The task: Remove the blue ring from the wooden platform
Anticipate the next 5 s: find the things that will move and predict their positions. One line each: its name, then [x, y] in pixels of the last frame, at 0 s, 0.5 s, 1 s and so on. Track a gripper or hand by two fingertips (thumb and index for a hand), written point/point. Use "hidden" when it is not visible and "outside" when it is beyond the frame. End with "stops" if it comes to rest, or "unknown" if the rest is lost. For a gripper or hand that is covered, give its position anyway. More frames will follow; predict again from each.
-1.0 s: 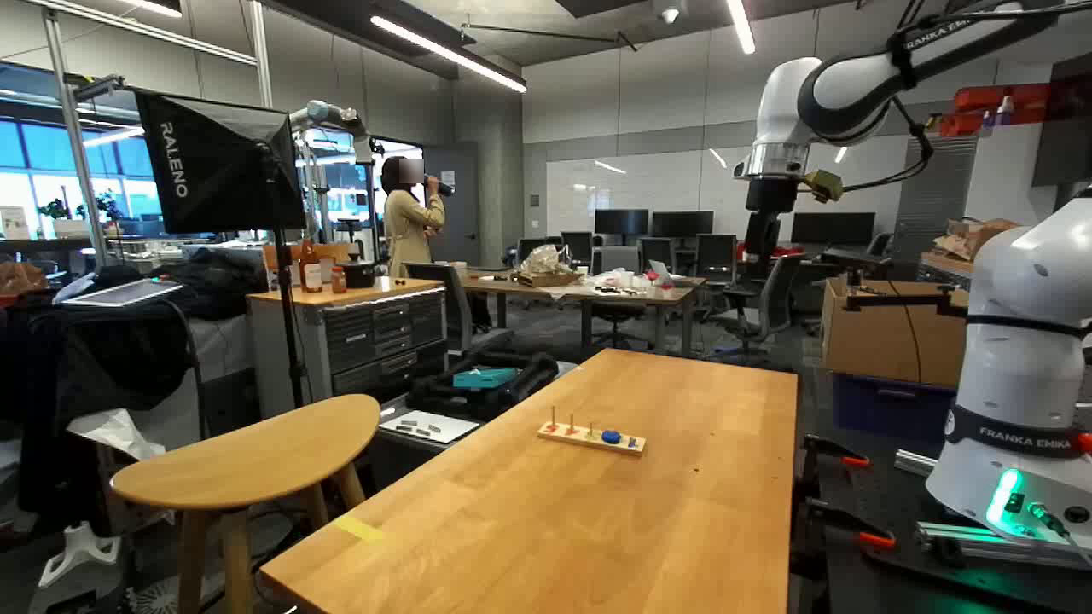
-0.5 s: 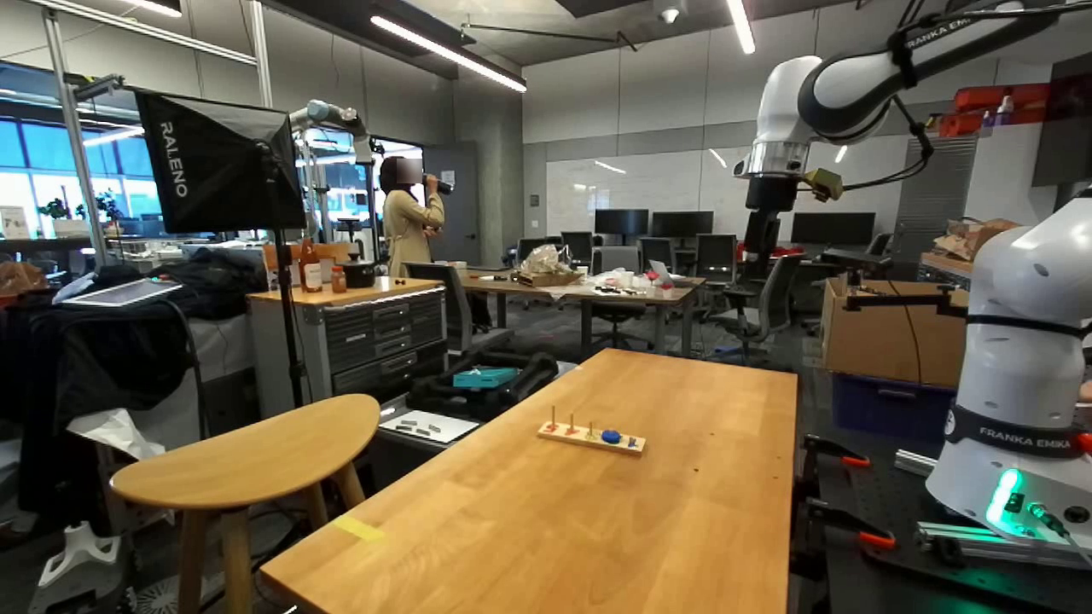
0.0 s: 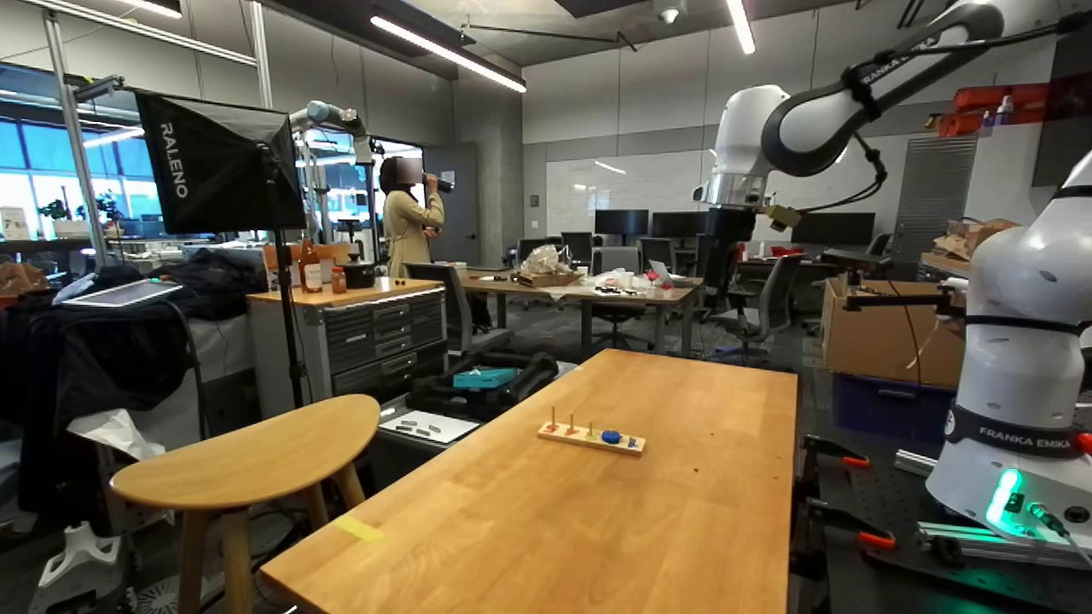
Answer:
blue ring: [611, 437] [611, 437] [611, 437] [611, 437] [611, 437] [610, 437] [609, 437] [605, 438] [601, 425] [596, 409] [612, 390]
human hand: outside [903, 319]/[887, 326] [899, 328]/[884, 336] [893, 342]/[878, 350] [894, 342]/[879, 350] [897, 338]/[882, 346] [899, 335]/[884, 343] [899, 334]/[884, 343] [909, 336]/[893, 344] [922, 339]/[904, 346] [926, 360]/[908, 367]
gripper: [721, 297]/[712, 306] [667, 342]/[655, 356] [632, 384]/[616, 400] [620, 412]/[605, 430] [619, 429]/[605, 447] [615, 431]/[602, 447] [613, 427]/[598, 447] [607, 434]/[599, 445] [606, 434]/[599, 444] [597, 411]/[590, 420] [615, 384]/[606, 391]

